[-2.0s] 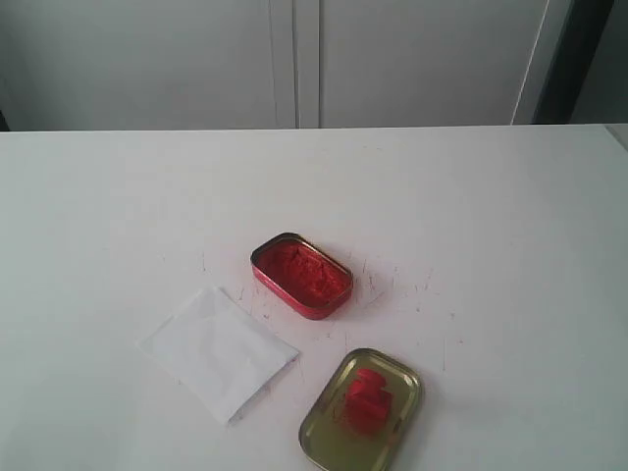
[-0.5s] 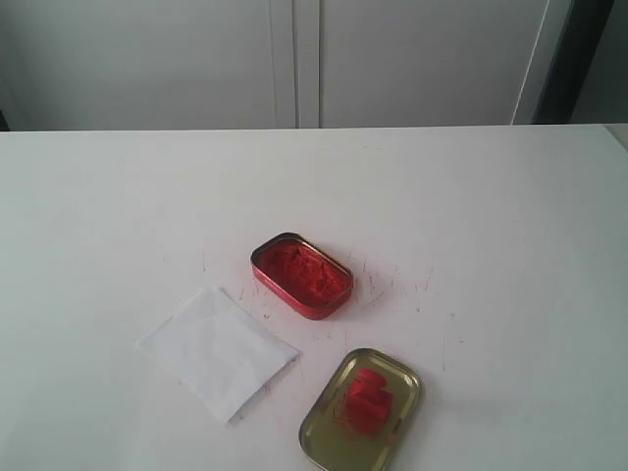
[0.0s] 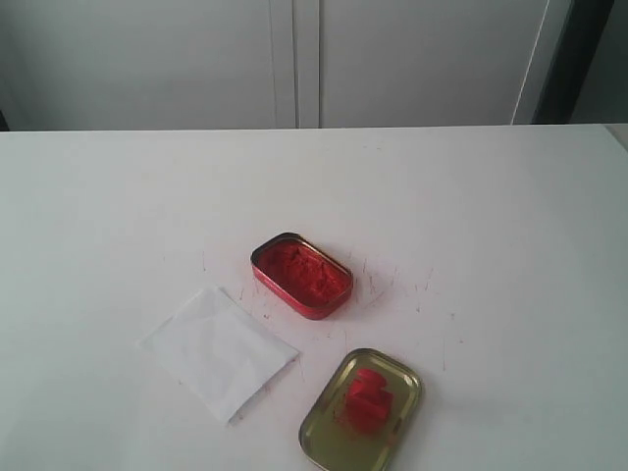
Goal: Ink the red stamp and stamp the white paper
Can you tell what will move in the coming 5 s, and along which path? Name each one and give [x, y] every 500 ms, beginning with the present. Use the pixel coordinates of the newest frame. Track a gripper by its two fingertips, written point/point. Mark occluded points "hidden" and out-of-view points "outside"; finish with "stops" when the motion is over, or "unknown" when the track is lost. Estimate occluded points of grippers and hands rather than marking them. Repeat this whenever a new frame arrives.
red stamp: [368, 399] [368, 399] [368, 399] [368, 399] [368, 399] [368, 399] [369, 400] [364, 384] [330, 306] [304, 260] [300, 256]
robot's right gripper: outside outside [526, 306]/[526, 306] [398, 332]/[398, 332] [359, 389]/[376, 362] [357, 403]/[373, 376] [362, 398]/[369, 386] [363, 394]/[370, 384] [314, 298]/[322, 289] [298, 255]/[306, 249] [290, 250]/[298, 245]

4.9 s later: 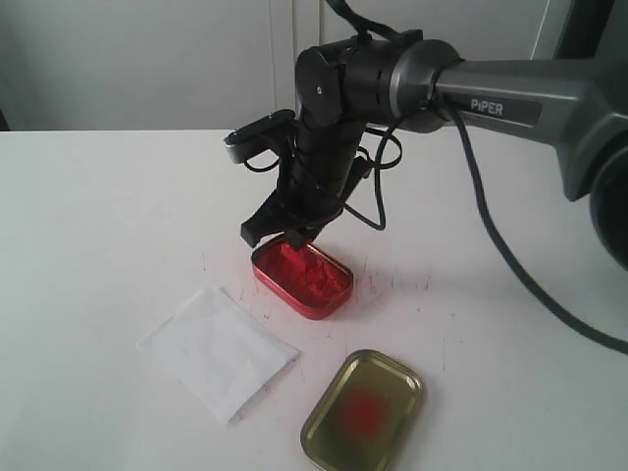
red stamp: [298, 252] [306, 269] [306, 269] [306, 269] [311, 272] [312, 270] [311, 266] [311, 263] [312, 270] [310, 266] [311, 271]
robot's right gripper: [291, 250]/[299, 245] [296, 271]/[303, 266] [298, 278]/[305, 273] [299, 281]/[307, 275] [299, 271]/[307, 266] [300, 265]/[308, 259] [302, 262]/[310, 257] [303, 262]/[311, 257] [303, 269]/[311, 264] [298, 264]/[307, 260] [299, 262]/[308, 257]

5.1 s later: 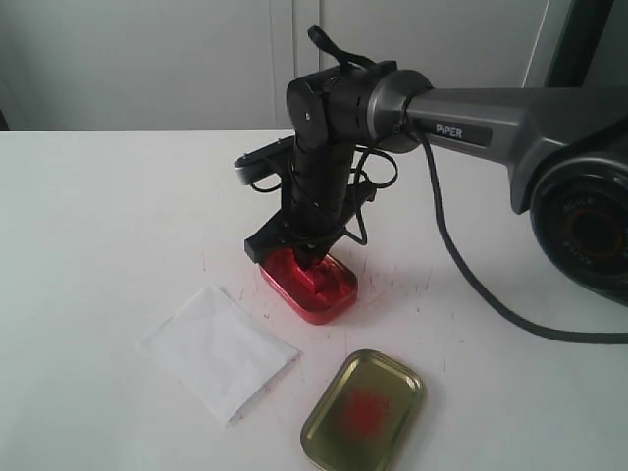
red stamp: [311, 273] [308, 247] [308, 261] [253, 280] [211, 320] [203, 327] [194, 332] [205, 325] stops
red ink tin: [308, 280] [299, 263] [307, 275] stops
robot's right gripper: [300, 267]/[309, 263] [296, 245]/[305, 241] [299, 258]/[307, 253] [246, 276]/[255, 270] [202, 314]/[211, 306] [198, 319]/[208, 311] [184, 328]/[194, 319] [199, 319]/[208, 311] [196, 321]/[206, 313] [203, 339]/[212, 331] [206, 347]/[215, 339]

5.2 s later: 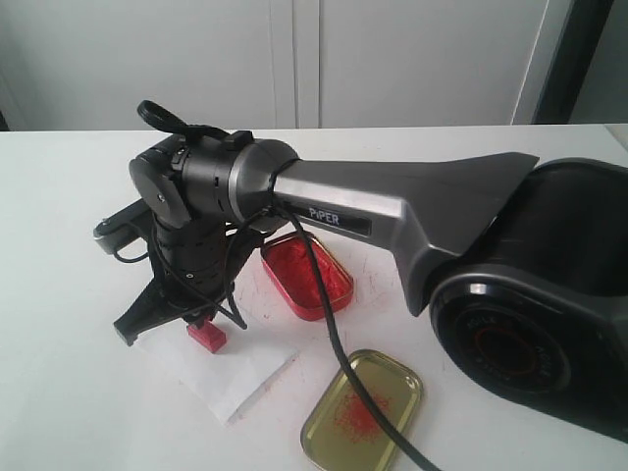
red stamp: [205, 330] [205, 330] [205, 330] [214, 336] [205, 318] [205, 311] [207, 310] [213, 302] [245, 280] [314, 264] [366, 283]
robot's right gripper: [205, 347]/[214, 339] [206, 350]/[214, 342] [203, 343]/[212, 336] [205, 337]/[214, 330] [194, 313]/[203, 305] [197, 309]/[206, 302] [198, 309]/[206, 302] [196, 306]/[204, 299] [226, 272]/[236, 268] [302, 262]/[311, 260] [358, 286]/[366, 286]

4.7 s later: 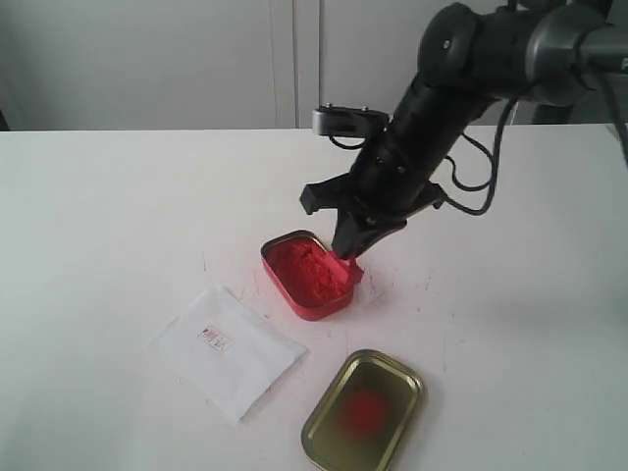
red stamp: [345, 264] [380, 296] [376, 300] [374, 311] [385, 310] stops
robot's right gripper: [331, 258]/[340, 257] [369, 296]/[377, 297] [361, 295]/[368, 297] [359, 305]/[366, 307] [363, 296]/[388, 300] [388, 273]/[398, 274] [402, 262]/[402, 262] [429, 273]/[429, 273] [441, 295]/[441, 295] [482, 299]/[482, 299] [537, 308]/[537, 308]

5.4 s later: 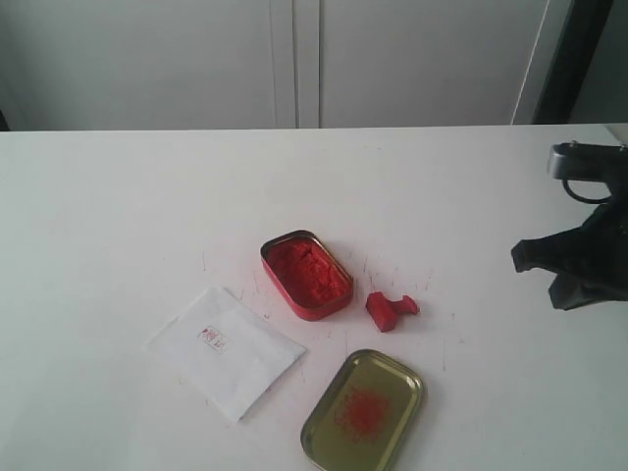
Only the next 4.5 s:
robot's right gripper: [549, 309]/[549, 309] [595, 282]/[595, 282] outside outside outside outside outside outside stops

